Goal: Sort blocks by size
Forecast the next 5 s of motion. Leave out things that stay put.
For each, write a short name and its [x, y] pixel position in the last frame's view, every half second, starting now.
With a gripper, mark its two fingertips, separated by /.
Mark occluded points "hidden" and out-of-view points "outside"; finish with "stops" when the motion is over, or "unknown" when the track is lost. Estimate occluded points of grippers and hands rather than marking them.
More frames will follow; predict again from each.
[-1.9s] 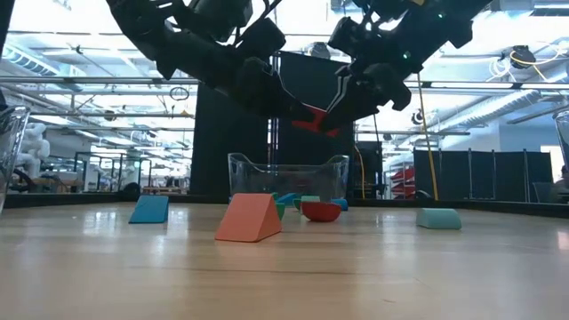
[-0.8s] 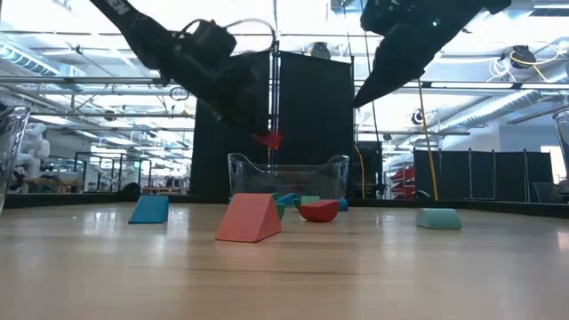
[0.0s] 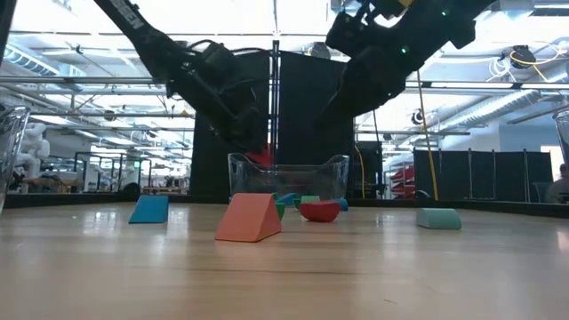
red wedge block: [258, 156] [254, 188] hidden hidden hidden hidden hidden hidden hidden hidden hidden
green triangular block: [310, 205] [310, 205] [310, 205] [311, 205] [324, 206] [344, 207] [344, 208] [344, 208] [345, 207] [341, 207] [328, 178]
robot's left gripper: [256, 147]/[261, 146] [258, 150]/[266, 150] [260, 140]/[270, 138] [254, 119]/[263, 116] [252, 119]/[260, 117] [251, 120]/[259, 118] [254, 117]/[262, 116] [253, 118]/[261, 117] [253, 118]/[261, 117] [253, 118]/[262, 117] [263, 116]/[265, 111]
robot's right gripper: [315, 127]/[315, 127] [314, 129]/[316, 130] [310, 138]/[319, 144] [300, 186]/[314, 190] [305, 199]/[319, 197] [337, 189]/[348, 184] [351, 201]/[344, 190] [348, 203]/[339, 197] [352, 208]/[344, 202] [351, 215]/[345, 212] [334, 188]/[331, 186]

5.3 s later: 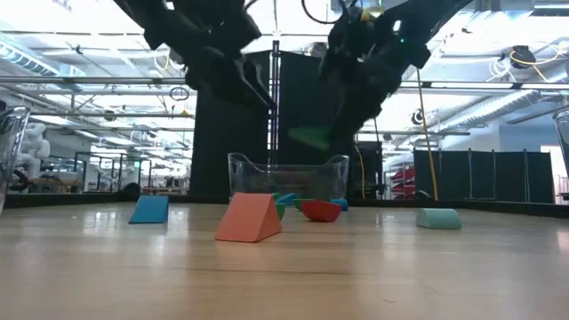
green triangular block: [313, 137] [308, 121] [303, 105] [299, 97] [299, 102] [298, 107] [280, 116] [259, 137] [255, 161] [252, 176] [250, 191]
robot's left gripper: [276, 100]/[268, 100] [296, 86]/[281, 98] [301, 88]/[294, 96] [305, 82]/[299, 88] [303, 82]/[302, 84] [301, 86]/[300, 87] [284, 98]/[284, 99] [260, 121]/[260, 121] [260, 150]/[261, 151] [260, 159]/[263, 161] [261, 143]/[266, 146]
robot's right gripper: [327, 142]/[324, 147] [318, 106]/[312, 116] [314, 98]/[309, 110] [312, 100]/[308, 111] [312, 101]/[308, 113] [303, 99]/[301, 114] [317, 126]/[320, 141] [337, 158]/[340, 164] [336, 165]/[339, 171] [333, 162]/[333, 166] [332, 169]/[332, 173]

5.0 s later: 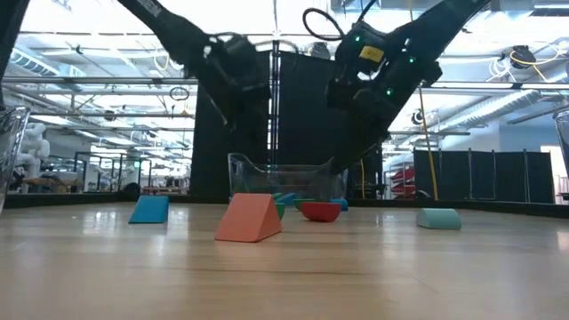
blue triangular block: [149, 210] [149, 210] [149, 210] [149, 210] [152, 210] [157, 210] [174, 207] [198, 197] [246, 159] [265, 140] [267, 140]
robot's left gripper: [261, 143]/[266, 146] [252, 118]/[253, 118] [209, 143]/[192, 138] [181, 157]/[146, 153] [171, 197]/[132, 197] [185, 201]/[144, 206] [186, 201]/[166, 203] [207, 192]/[192, 191] [255, 148]/[245, 140] [274, 132]/[265, 123] [275, 134]/[266, 125]
robot's right gripper: [332, 169]/[332, 173] [334, 205]/[332, 205] [326, 198]/[322, 196] [326, 198]/[322, 196] [326, 198]/[322, 196] [326, 198]/[322, 196] [325, 197]/[321, 195] [309, 184]/[305, 181] [291, 156]/[284, 140] [278, 136]/[273, 125] [278, 134]/[276, 131]

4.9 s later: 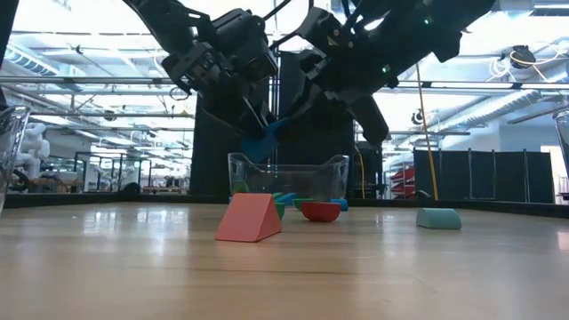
blue triangular block: [265, 140] [274, 139] [282, 138] [291, 139] [299, 149] [299, 190] [301, 194] [304, 198] stops
small blue block: [236, 202] [236, 202] [236, 202] [236, 202] [236, 202] [236, 202] hidden hidden hidden hidden [185, 160]
robot's left gripper: [274, 132]/[265, 123] [268, 123]/[263, 115] [251, 80]/[247, 73] [245, 117]/[246, 114] [244, 138]/[245, 137] [242, 148]/[243, 148] [241, 154]/[242, 154] [238, 195]/[237, 200] [241, 199]/[242, 203] [229, 193]/[231, 195] [187, 150]/[187, 149]
robot's right gripper: [278, 134]/[276, 130] [281, 133]/[281, 132] [282, 116]/[282, 115] [298, 128]/[298, 128] [303, 139]/[304, 139] [299, 141]/[304, 142] [292, 136]/[301, 139] [280, 135]/[287, 140] [279, 136]/[285, 141] [298, 132]/[300, 139] [306, 129]/[305, 136]

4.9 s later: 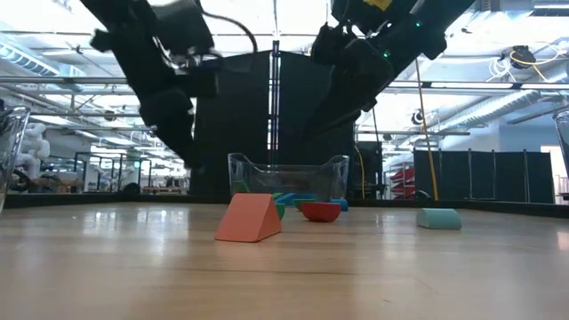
small blue block: [200, 167] [124, 131] [49, 95] [4, 73] hidden hidden hidden hidden hidden hidden hidden
robot's left gripper: [200, 159]/[200, 160] [145, 118]/[142, 110] [50, 78]/[34, 60] outside outside outside outside outside [22, 80]/outside [130, 85]/[123, 73] [215, 112]/[214, 112]
robot's right gripper: [306, 129]/[305, 136] [305, 129]/[304, 136] [307, 131]/[306, 138] [309, 131]/[307, 138] [320, 148]/[318, 154] [314, 142]/[312, 149] [314, 142]/[311, 148] [314, 142]/[311, 148] [314, 142]/[311, 148] [313, 150]/[316, 155] [344, 176]/[347, 176]

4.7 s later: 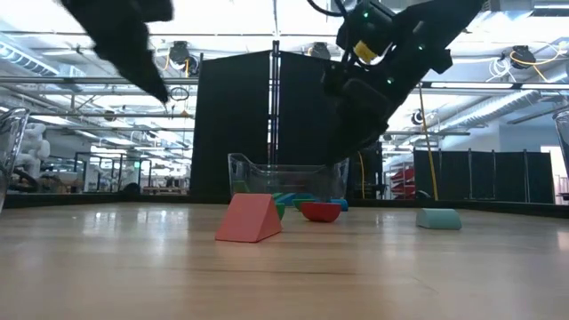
green triangular block: [248, 191] [248, 191] [248, 191] [262, 196] stops
small red rounded block: hidden hidden hidden hidden hidden hidden [239, 180] [164, 132] [90, 90] hidden hidden
clear plastic bin: [288, 181] [288, 181] [288, 181] [303, 182] stops
robot's left gripper: [168, 91]/[168, 84] [247, 117]/[244, 120] [255, 163]/[250, 170] [254, 191]/[248, 201] [254, 195]/[246, 203] [248, 200]/[246, 203] [235, 176]/[234, 176] [161, 130]/[157, 124] [10, 59]/outside outside outside
robot's right gripper: [323, 160]/[326, 164] [356, 180]/[359, 179] [381, 173]/[383, 175] [378, 166]/[379, 169] stops

